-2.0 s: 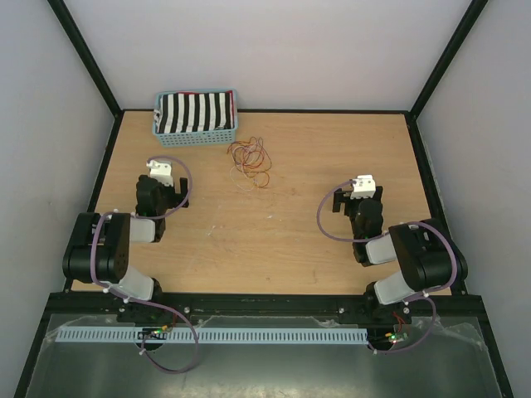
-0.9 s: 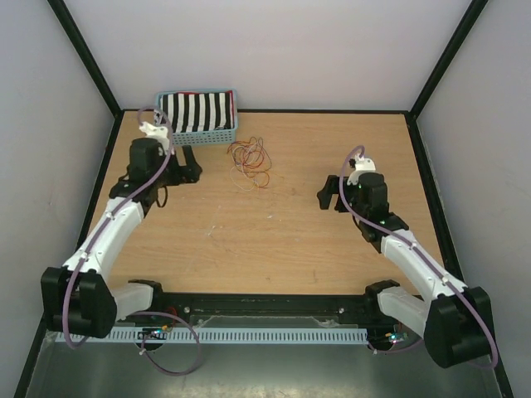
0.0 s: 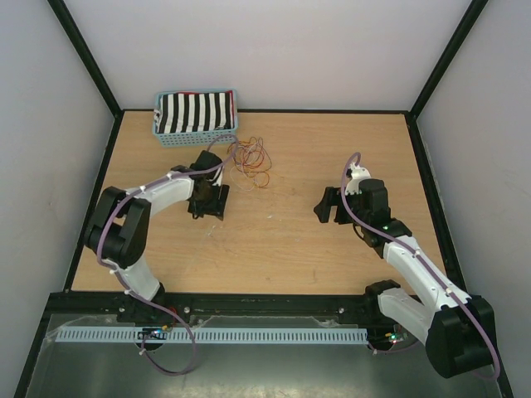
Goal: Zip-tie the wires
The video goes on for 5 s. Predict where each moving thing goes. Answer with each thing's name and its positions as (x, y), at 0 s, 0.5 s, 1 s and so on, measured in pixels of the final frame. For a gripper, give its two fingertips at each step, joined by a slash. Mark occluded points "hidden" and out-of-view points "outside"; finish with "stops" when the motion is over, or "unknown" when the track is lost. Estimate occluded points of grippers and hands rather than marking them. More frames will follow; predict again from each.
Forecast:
white zip tie: (217, 216) (217, 216) (215, 217) (201, 218) (221, 205) (262, 187) (287, 174) (292, 172) stops
robot's left gripper: (203, 216)/(221, 218) (211, 208)/(222, 210) (218, 209)/(219, 209) (209, 201)/(210, 201) (220, 169)/(221, 169) (274, 151)/(275, 151) (293, 136)/(294, 136) (279, 138)/(298, 136) (210, 139)/(233, 133) (188, 194)/(209, 186) (185, 200)/(205, 191)
robot's right gripper: (315, 209)/(337, 207) (315, 208)/(338, 206) (316, 208)/(339, 205) (316, 207)/(339, 205) (317, 205)/(340, 203) (321, 199)/(344, 197) (325, 196)/(349, 195) (323, 195)/(345, 195) (290, 190)/(310, 187) (256, 167)/(273, 160) (251, 165)/(265, 158)

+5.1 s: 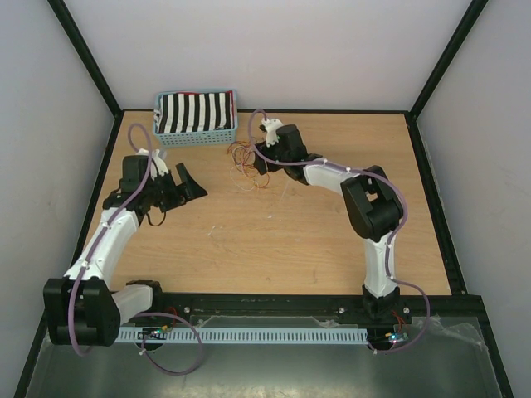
dark purple wire: (251, 157) (252, 156) (257, 152) (266, 138) (274, 120) (288, 117) (299, 125) (304, 128) (305, 129) (299, 130) (290, 119)
red wire: (251, 163) (251, 163) (252, 163) (255, 163) (263, 163) (271, 169) (277, 177) (278, 179) (270, 174) (250, 158) (238, 140)
white wire: (246, 164) (246, 164) (247, 164) (252, 163) (258, 164) (268, 167) (273, 170) (275, 169) (269, 161) (245, 142) (235, 131)
yellow wire: (251, 167) (251, 167) (251, 167) (254, 167) (261, 168) (269, 174) (273, 179) (274, 181) (268, 174) (248, 156) (239, 142)
robot's left gripper: (185, 201)/(205, 192) (187, 202)/(206, 192) (187, 199)/(206, 189) (185, 163)/(205, 156) (195, 153)/(214, 148) (231, 152)/(251, 160) (257, 162)/(275, 173) (288, 155)/(302, 168) (294, 158)/(295, 159) (249, 95)/(250, 95) (229, 69)/(230, 69)
robot's right gripper: (254, 165)/(268, 158) (258, 160)/(272, 152) (266, 150)/(266, 150) (277, 88)/(277, 88) (288, 60)/(288, 60) (313, 52)/(313, 52) (315, 70)/(315, 70) (324, 72)/(324, 72) (333, 79)/(333, 79) (335, 100)/(335, 100) (358, 107)/(358, 107)

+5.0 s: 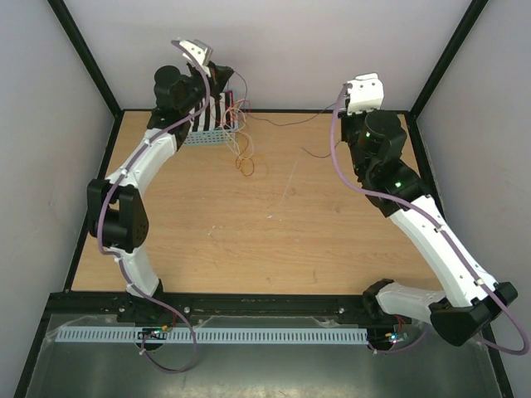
dark purple wire: (290, 120) (288, 109) (299, 122) (328, 157) (344, 131) (383, 123) (426, 120) (464, 117) (378, 128) (312, 119) (320, 147)
red wire: (238, 139) (218, 142) (209, 148) (234, 166) (238, 170) (230, 169) (220, 169) (211, 168) (209, 171) (212, 170) (213, 169)
white wire: (236, 129) (213, 131) (208, 138) (248, 167) (250, 173) (242, 171) (234, 168) (226, 165) (222, 167) stops
yellow wire: (239, 141) (219, 145) (212, 153) (241, 169) (242, 172) (233, 170) (223, 169) (213, 168) (209, 169) stops
robot's left gripper: (230, 68)/(231, 69) (192, 80)/(192, 81) (158, 100)/(160, 100) (177, 114)/(186, 116) (246, 149)/(258, 162) (254, 170)/(261, 177) (246, 168)/(247, 169) (227, 168)/(231, 170) (223, 152)/(243, 162) (210, 141)/(232, 152) (224, 176)/(245, 187)
robot's right gripper: (353, 106)/(353, 106) (407, 120)/(407, 120) (433, 130)/(433, 130) (418, 118)/(418, 118) (401, 76)/(401, 76) (409, 37)/(409, 37) (472, 30)/(472, 30) (514, 50)/(514, 50) (414, 42)/(414, 42) (355, 48)/(355, 48) (345, 59)/(345, 59)

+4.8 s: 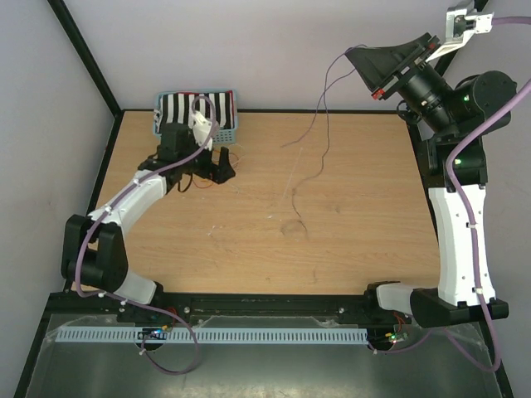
dark purple wire: (317, 138) (325, 159) (283, 150) (286, 170) (289, 173) (292, 175) (291, 179) (280, 189) (269, 200) (266, 206) (277, 207)
robot's left gripper: (214, 162)/(235, 173) (222, 179)/(244, 187) (198, 177)/(221, 174) (226, 207)/(248, 209) (247, 204)/(268, 210) (255, 214)/(271, 220) (262, 215)/(271, 220) (255, 215)/(255, 215) (182, 211)/(183, 210) (169, 215)/(170, 214) (172, 217)/(173, 216)
robot's right gripper: (350, 48)/(350, 48) (339, 64)/(339, 64) (315, 74)/(315, 74) (296, 105)/(296, 105) (299, 111)/(299, 111) (302, 113)/(302, 113) (307, 116)/(307, 116) (314, 123)/(314, 123) (319, 159)/(319, 159) (346, 180)/(346, 180) (381, 179)/(381, 179)

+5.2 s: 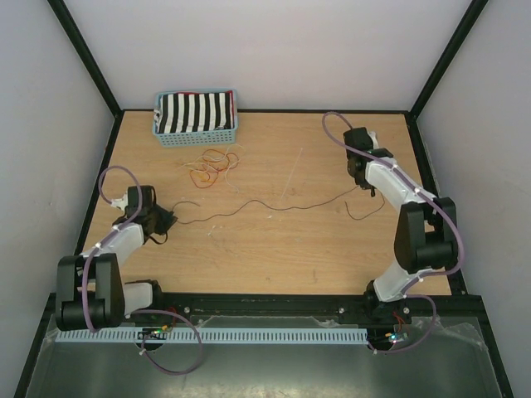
red wire: (213, 168) (213, 168) (213, 168) (213, 168) (213, 168) (213, 168) (213, 168) (213, 168) (215, 167) (222, 167) (225, 167)
white wire: (221, 167) (221, 167) (221, 167) (221, 167) (221, 167) (221, 167) (221, 166) (222, 166) (233, 144) (235, 128) (246, 118)
yellow wire: (207, 168) (207, 168) (207, 168) (207, 168) (207, 168) (207, 168) (207, 168) (207, 168) (210, 166) (215, 164) (218, 161)
robot's left gripper: (174, 219)/(174, 218) (177, 218)/(177, 216) (176, 216)/(179, 210) (172, 204)/(187, 190) (173, 184)/(194, 174) (172, 190)/(192, 179) (175, 193)/(195, 182) (176, 189)/(197, 179) (181, 174)/(206, 171) (193, 158)/(217, 160) (198, 150)/(217, 151)
robot's right gripper: (382, 186)/(382, 186) (373, 195)/(373, 195) (361, 198)/(368, 196) (344, 180)/(359, 178) (288, 179)/(299, 176) (239, 172)/(247, 172) (233, 160)/(242, 162) (235, 161)/(238, 162) (237, 136)/(237, 136) (236, 105)/(236, 105) (251, 96)/(251, 96)

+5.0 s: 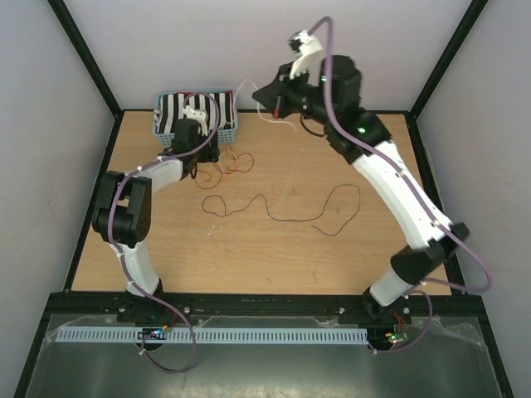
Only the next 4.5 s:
red wire: (225, 167) (211, 168) (212, 170) (227, 174) (240, 175) (241, 176) (242, 177) (244, 176) (233, 171) (190, 163)
white wire: (246, 118) (262, 102) (278, 109) (337, 145) (311, 152) (304, 146) (307, 144) (307, 144) (306, 139) (294, 136)
yellow wire: (218, 161) (211, 153) (215, 153) (268, 176) (266, 190) (265, 191) (263, 192) (260, 190) (244, 184) (199, 168)
robot's left gripper: (198, 150)/(216, 151) (186, 146)/(201, 144) (173, 149)/(191, 144) (168, 153)/(188, 146) (218, 136)/(238, 143) (248, 167)/(265, 180) (246, 181)/(263, 195) (249, 181)/(256, 187) (240, 178)/(240, 178) (182, 161)/(183, 161)
robot's right gripper: (254, 94)/(254, 94) (317, 80)/(317, 80) (357, 81)/(357, 81) (381, 82)/(381, 82) (317, 83)/(317, 83) (327, 72)/(327, 72) (328, 77)/(328, 77) (331, 79)/(331, 79) (355, 75)/(355, 75) (411, 82)/(411, 82)

